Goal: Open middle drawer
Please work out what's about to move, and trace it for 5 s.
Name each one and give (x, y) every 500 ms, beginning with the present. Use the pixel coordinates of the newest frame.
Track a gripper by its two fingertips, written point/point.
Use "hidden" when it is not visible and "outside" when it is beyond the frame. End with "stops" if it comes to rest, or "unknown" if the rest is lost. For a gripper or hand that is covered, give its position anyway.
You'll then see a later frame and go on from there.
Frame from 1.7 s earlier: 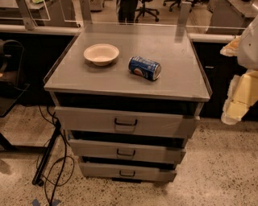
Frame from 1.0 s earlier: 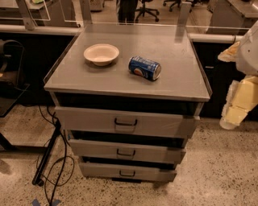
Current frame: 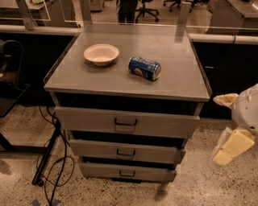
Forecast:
robot gripper: (214, 99)/(214, 164) (207, 107)/(206, 169) (200, 111)/(197, 169) (195, 115)/(186, 169) (192, 119)/(179, 170) (186, 122)/(173, 173) (180, 128)/(165, 176) (178, 132)/(160, 178) (177, 132)/(159, 179) (174, 134)/(154, 179) (171, 134)/(150, 174)

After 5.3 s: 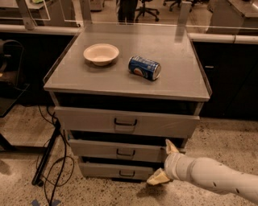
robot gripper: (167, 140)/(148, 182) (164, 149)/(148, 191) (162, 149)/(147, 191) (157, 141)/(143, 179) (156, 138)/(143, 174) (157, 138)/(144, 173) (165, 145)/(154, 185) (163, 145)/(152, 184) (161, 143)/(150, 181) (160, 142)/(148, 177) (158, 143)/(148, 173)

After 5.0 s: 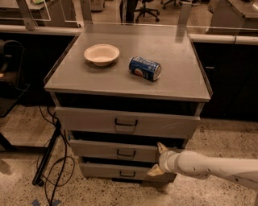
grey drawer with black handle: (127, 150) (127, 151) (126, 152) (126, 155) (126, 155) (126, 155) (126, 155) (126, 155) (126, 155) (126, 157) (124, 161)
robot gripper: (158, 143)/(148, 173) (157, 144)/(150, 163) (156, 148)/(151, 161) (155, 152)/(152, 161) (155, 153)/(152, 162) (155, 153)/(152, 162) (155, 153)/(152, 162) (159, 145)/(150, 172) (158, 147)/(150, 169) (156, 155)/(152, 165) (158, 165)/(156, 174)

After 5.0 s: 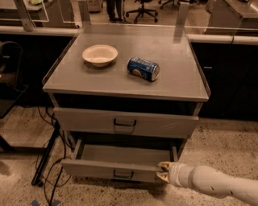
grey drawer with black handle: (124, 161) (125, 161) (125, 161) (125, 161) (125, 161) (125, 161) (125, 161) (125, 164) (123, 172) stops
robot gripper: (158, 165)/(156, 174) (158, 165)/(157, 174) (158, 165)/(157, 174) (162, 161)/(158, 178) (168, 150)/(156, 192) (166, 153)/(155, 188) (162, 159)/(156, 179) (165, 170)/(163, 181) (172, 186)/(169, 196) (173, 183)/(169, 197) (174, 179)/(169, 197)

